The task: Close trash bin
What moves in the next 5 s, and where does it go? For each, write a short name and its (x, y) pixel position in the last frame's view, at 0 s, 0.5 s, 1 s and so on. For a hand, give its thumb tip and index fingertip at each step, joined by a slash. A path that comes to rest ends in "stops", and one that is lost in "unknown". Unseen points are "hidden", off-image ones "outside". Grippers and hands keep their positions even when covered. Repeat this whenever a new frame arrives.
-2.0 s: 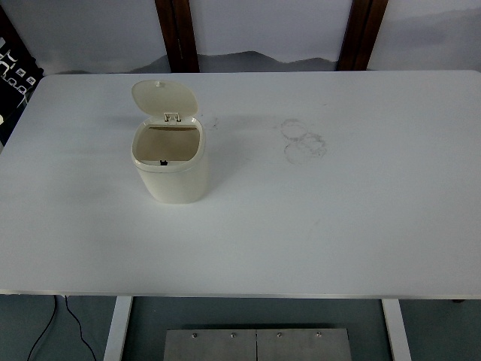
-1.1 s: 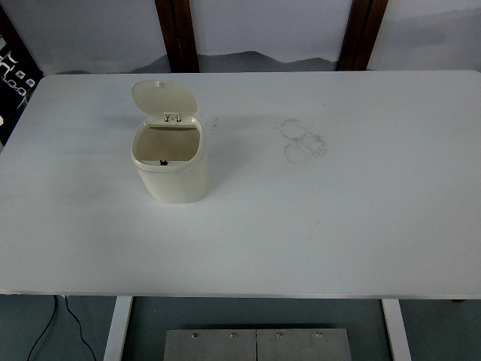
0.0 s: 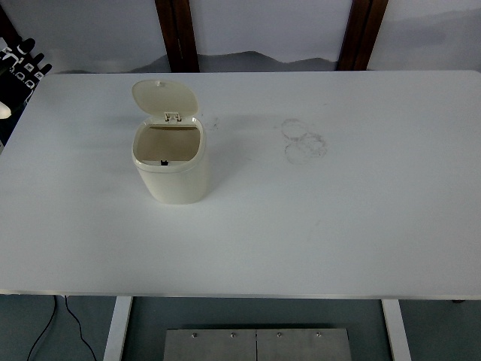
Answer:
cream trash bin lid: (165, 99) (165, 99) (165, 99) (165, 99) (166, 99) (165, 101) (163, 107) (164, 115) (164, 118) (165, 124) (165, 131)
black and white robot hand: (33, 41)/(20, 38) (74, 37)/(60, 27) (114, 33)/(99, 11) (137, 53)/(130, 17) (144, 93)/(144, 52) (152, 111)/(164, 63) (139, 124)/(165, 74) (144, 140)/(174, 92) (142, 148)/(175, 101) (153, 156)/(189, 110) (151, 167)/(189, 122)

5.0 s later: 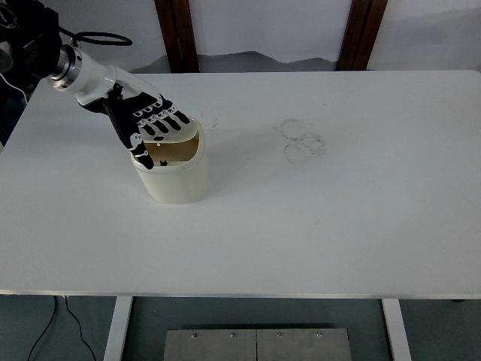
cream trash bin lid: (165, 131) (166, 135) (167, 138) stops
black and white robot hand: (151, 168)/(189, 123) (145, 175)/(183, 130) (144, 183)/(181, 139) (144, 188)/(180, 144) (144, 190)/(180, 147) (143, 189)/(179, 146) (147, 177)/(183, 133) (168, 128)/(199, 83) (187, 44)/(199, 8) outside outside

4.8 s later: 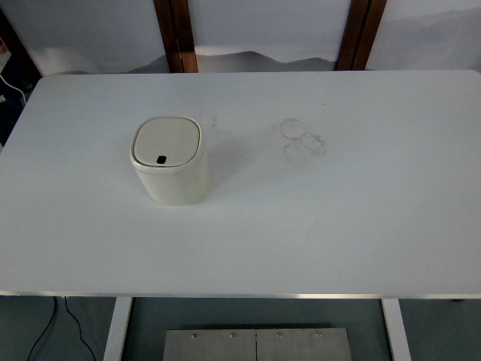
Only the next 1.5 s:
robot's left hand: outside outside outside (26, 28)

